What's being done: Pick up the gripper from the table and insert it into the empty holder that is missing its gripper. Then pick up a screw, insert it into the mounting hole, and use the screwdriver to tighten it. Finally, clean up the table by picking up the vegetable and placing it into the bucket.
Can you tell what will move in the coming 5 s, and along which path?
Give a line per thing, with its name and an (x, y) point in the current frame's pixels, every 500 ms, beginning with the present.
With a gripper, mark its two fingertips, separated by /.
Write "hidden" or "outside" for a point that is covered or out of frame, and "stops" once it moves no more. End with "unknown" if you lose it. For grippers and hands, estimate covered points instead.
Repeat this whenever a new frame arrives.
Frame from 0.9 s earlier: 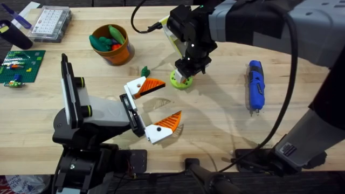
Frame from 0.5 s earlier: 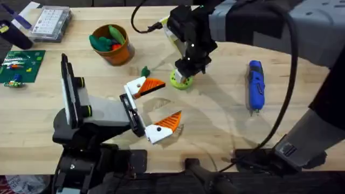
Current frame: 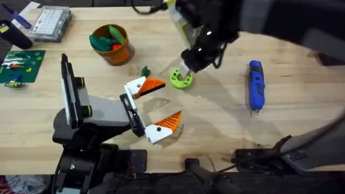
robot's right gripper: (188, 74)/(196, 68) (201, 74)/(210, 67) (210, 83)/(213, 81) (190, 77)/(213, 63) (180, 72)/(194, 63) (174, 76)/(183, 68) (170, 76)/(179, 69) (167, 78)/(173, 72) (167, 78)/(174, 72) (170, 76)/(173, 73) (172, 75)/(172, 75)

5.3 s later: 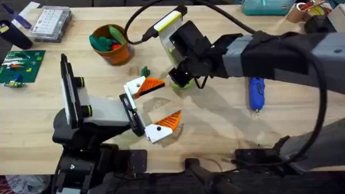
robot's right gripper: (173, 76)/(173, 76) (172, 65)/(172, 65) (171, 50)/(171, 50) (149, 55)/(149, 55) (130, 80)/(130, 80) (129, 81)/(129, 81) (131, 77)/(131, 77) (132, 79)/(132, 79) (133, 83)/(133, 83) (133, 83)/(133, 83) (134, 85)/(134, 85)

